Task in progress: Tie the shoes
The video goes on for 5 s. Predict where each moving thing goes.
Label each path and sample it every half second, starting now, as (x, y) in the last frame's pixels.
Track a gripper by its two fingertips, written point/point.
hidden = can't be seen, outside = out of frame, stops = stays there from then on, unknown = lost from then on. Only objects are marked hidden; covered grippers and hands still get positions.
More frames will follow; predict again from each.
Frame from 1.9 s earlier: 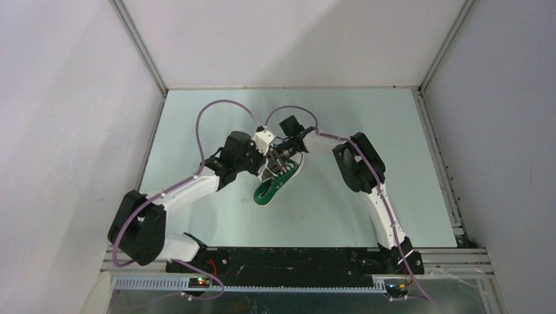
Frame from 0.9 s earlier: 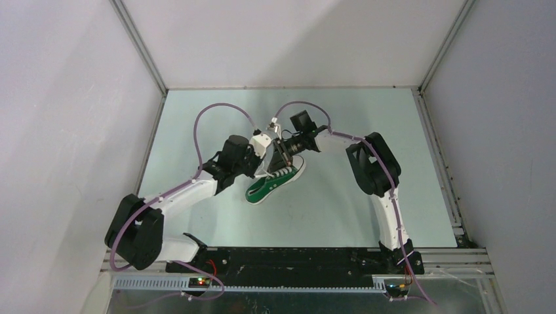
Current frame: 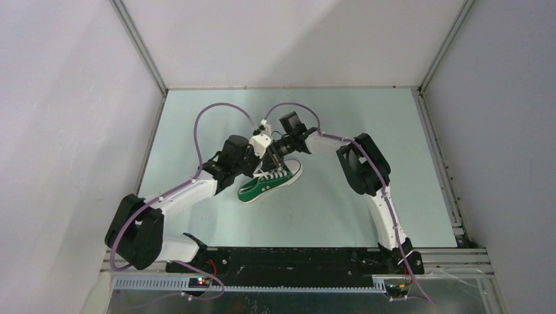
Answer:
robot's left gripper: (256, 161)/(256, 161) (256, 162)/(256, 162) (251, 160)/(251, 160) (242, 142)/(252, 151) (225, 163)/(234, 164) (246, 181)/(251, 181) (234, 175)/(240, 178) (242, 176)/(246, 180) (246, 184)/(249, 189) (252, 183)/(252, 183) (246, 182)/(246, 182)
robot's right gripper: (259, 173)/(259, 172) (254, 171)/(255, 169) (257, 175)/(258, 172) (292, 168)/(295, 163) (299, 187)/(301, 186) (301, 162)/(302, 162) (308, 165)/(310, 163) (306, 161)/(307, 159) (306, 162)/(307, 161) (295, 156)/(297, 153) (263, 154)/(263, 147)

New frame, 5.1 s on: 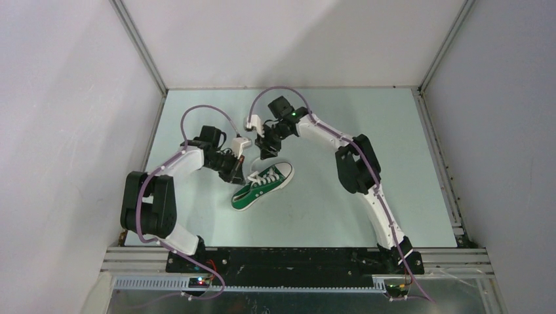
green sneaker with white laces: (262, 186) (262, 186) (261, 186) (261, 186) (261, 186) (261, 186) (261, 186) (277, 189) (295, 191) stops
robot's left gripper: (245, 183)/(245, 183) (241, 190)/(241, 190) (238, 194)/(238, 194) (241, 192)/(241, 192) (239, 187)/(239, 187) (239, 186)/(239, 186) (239, 188)/(239, 188) (255, 189)/(255, 189) (295, 185)/(295, 185) (281, 173)/(281, 173) (278, 126)/(278, 126)
robot's right gripper: (261, 159)/(261, 151) (261, 159)/(260, 150) (263, 158)/(262, 151) (262, 168)/(263, 160) (261, 169)/(262, 162) (257, 171)/(259, 164) (263, 164)/(263, 164) (295, 131)/(295, 131) (309, 130)/(309, 130) (283, 129)/(283, 129) (298, 119)/(298, 119)

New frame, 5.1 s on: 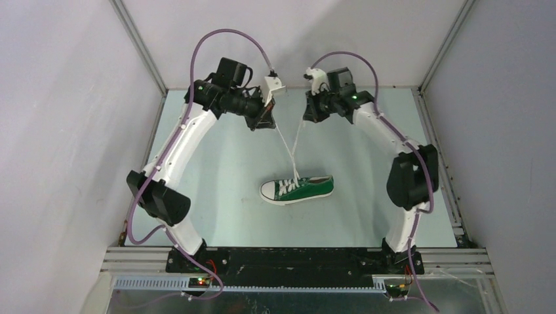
green sneaker with white laces: (297, 189) (294, 182) (284, 154) (284, 155) (294, 157) (295, 158) (295, 158) (296, 158) (295, 160) (293, 163) (293, 164)
robot's left gripper: (275, 126)/(275, 126) (265, 123)/(265, 123) (271, 106)/(271, 106) (275, 105)/(275, 105) (275, 94)/(275, 94) (276, 86)/(276, 86) (286, 114)/(286, 114) (279, 162)/(279, 162) (277, 149)/(277, 149) (270, 151)/(270, 151) (280, 159)/(280, 159)
robot's right gripper: (304, 118)/(304, 118) (328, 115)/(328, 115) (332, 117)/(332, 117) (329, 115)/(329, 115) (327, 101)/(327, 101) (322, 107)/(322, 107) (321, 112)/(321, 112) (317, 128)/(317, 128) (314, 171)/(314, 171) (313, 150)/(313, 150) (265, 125)/(266, 124)

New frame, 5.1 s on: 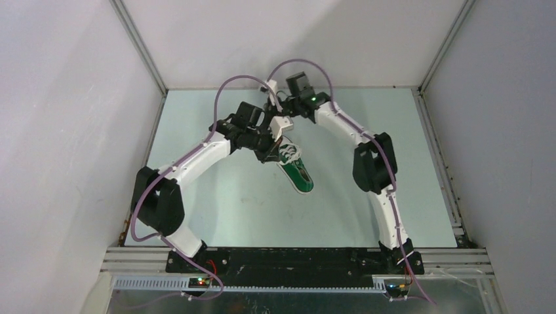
green sneaker with white laces: (293, 164) (293, 164) (293, 164) (292, 166) (292, 167) (292, 167) (292, 167) (298, 165) (305, 162) (311, 159) (315, 157)
robot's left gripper: (280, 159)/(280, 159) (289, 147)/(289, 147) (303, 141)/(303, 141) (272, 158)/(272, 158) (264, 161)/(264, 161) (267, 161)/(267, 161) (267, 161)/(267, 161) (259, 160)/(259, 160) (235, 164)/(235, 164) (238, 156)/(238, 156) (215, 145)/(215, 145)
robot's right gripper: (261, 130)/(263, 127) (307, 121)/(314, 117) (316, 168)/(324, 165) (303, 183)/(308, 180) (298, 127)/(305, 123) (282, 149)/(288, 147) (287, 155)/(291, 153) (300, 141)/(300, 141) (325, 157)/(325, 157) (330, 134)/(330, 134) (336, 149)/(336, 149)

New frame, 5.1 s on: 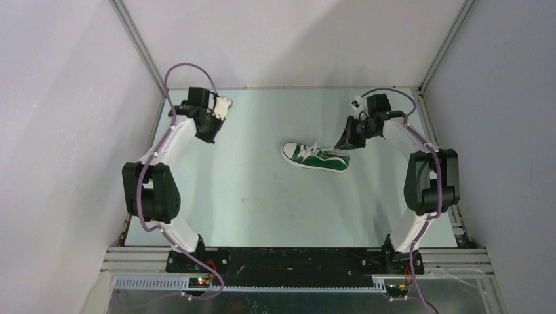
green sneaker with white laces: (315, 157) (315, 157) (315, 159) (311, 162) (308, 164) stops
robot's left gripper: (213, 141)/(213, 141) (243, 134)/(244, 135) (276, 155)/(278, 156) (288, 145)/(291, 146) (288, 152)/(291, 154) (302, 161)/(304, 162) (295, 161)/(295, 161) (260, 160)/(260, 160) (237, 164)/(237, 164) (254, 154)/(256, 155) (226, 145)/(242, 146)
robot's right gripper: (335, 148)/(335, 148) (336, 136)/(338, 137) (343, 159)/(351, 159) (322, 177)/(328, 176) (326, 148)/(333, 146) (319, 157)/(326, 155) (321, 157)/(321, 157) (368, 150)/(368, 150) (378, 158)/(378, 158) (342, 140)/(348, 137) (280, 156)/(284, 148)

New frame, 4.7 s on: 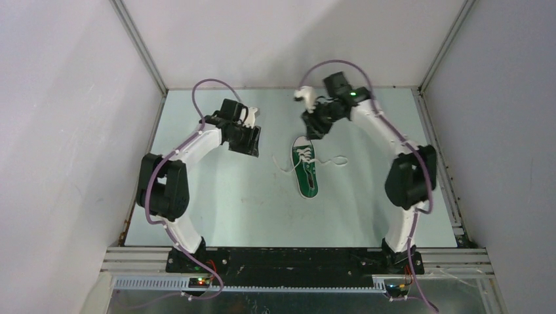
robot's left gripper: (246, 152)/(257, 155) (206, 138)/(224, 138) (203, 138)/(220, 138) (239, 132)/(252, 134) (294, 121)/(302, 130) (309, 131)/(313, 135) (313, 134)/(313, 134) (312, 136)/(312, 136) (306, 144)/(306, 144) stops
robot's right gripper: (308, 138)/(311, 133) (275, 168)/(280, 159) (277, 165)/(279, 162) (287, 128)/(287, 128) (300, 104)/(300, 104) (310, 109)/(310, 109) (316, 108)/(316, 108) (320, 113)/(320, 113) (329, 127)/(329, 127) (324, 124)/(324, 124) (326, 122)/(326, 122)

